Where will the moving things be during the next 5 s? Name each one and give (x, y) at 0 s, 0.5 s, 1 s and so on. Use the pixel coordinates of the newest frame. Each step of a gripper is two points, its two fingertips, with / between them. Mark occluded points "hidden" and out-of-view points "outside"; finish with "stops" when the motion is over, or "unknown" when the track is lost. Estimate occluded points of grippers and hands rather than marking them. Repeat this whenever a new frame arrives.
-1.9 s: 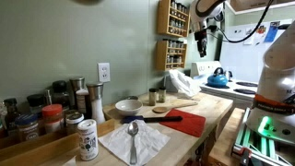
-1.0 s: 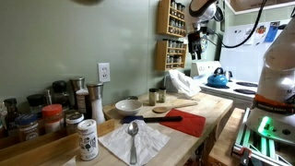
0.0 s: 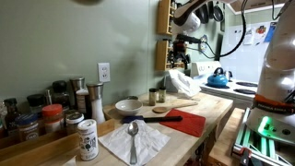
gripper: (186, 70)/(174, 68) (179, 75)/(166, 73) (174, 85)/(162, 81) (172, 90)/(160, 86) (169, 92)/(158, 88) (167, 95)/(157, 91) (165, 97)/(158, 94) (165, 97)/(159, 95) (166, 93)/(161, 92) stops

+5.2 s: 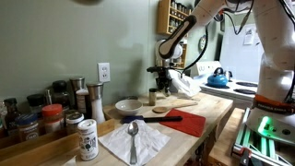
glass spice jar with black lid: (165, 90) (164, 91) (164, 91) (161, 93) (159, 96) stops
gripper: (167, 92)/(162, 92) (166, 93)/(161, 92) (165, 93)/(161, 92) (167, 94)/(160, 92) (166, 93)/(160, 92) (165, 88)/(157, 86) (164, 88)/(154, 86) (162, 91)/(152, 88) (162, 94)/(151, 91) (160, 97)/(150, 94) (156, 98)/(151, 97)

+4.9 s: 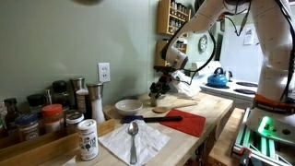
glass spice jar with black lid: (153, 97) (159, 96) (165, 95) (169, 95) (172, 99) (170, 99) stops
gripper: (157, 98)/(150, 97) (159, 98)/(154, 96) (167, 95)/(161, 94) (174, 97)/(169, 95) (176, 97)/(169, 95) (176, 97)/(170, 95) (175, 90)/(166, 87) (170, 88)/(161, 85) (168, 92)/(159, 89) (167, 96)/(158, 92) (164, 98)/(159, 95)

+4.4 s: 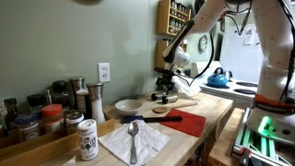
glass spice jar with black lid: (159, 96) (159, 95) (160, 93) (160, 92) (161, 89) (163, 86) (164, 86) (164, 86) (164, 86) (164, 85) (161, 85)
gripper: (167, 95)/(158, 91) (165, 98)/(159, 94) (164, 97)/(159, 95) (167, 92)/(162, 90) (170, 87)/(165, 86) (170, 83)/(165, 82) (171, 83)/(165, 82) (171, 82)/(165, 82) (170, 81)/(165, 80) (170, 81)/(164, 80) (168, 80)/(162, 79)

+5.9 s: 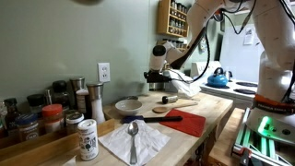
gripper: (155, 80)/(149, 80) (152, 82)/(146, 83) (149, 83)/(144, 84) (150, 84)/(144, 86) (151, 86)/(146, 87) (153, 81)/(144, 84) (159, 76)/(149, 77) (172, 84)/(161, 85) (174, 84)/(163, 85) (177, 87)/(165, 86) (180, 93)/(168, 90)

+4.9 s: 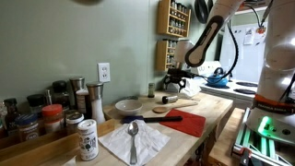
gripper: (178, 92)/(167, 89) (181, 92)/(169, 89) (184, 94)/(172, 90) (184, 95)/(172, 91) (183, 98)/(171, 94) (181, 100)/(170, 95) (181, 103)/(171, 97) (179, 103)/(171, 97) (176, 103)/(171, 99) (173, 97)/(168, 93) (172, 92)/(166, 89)

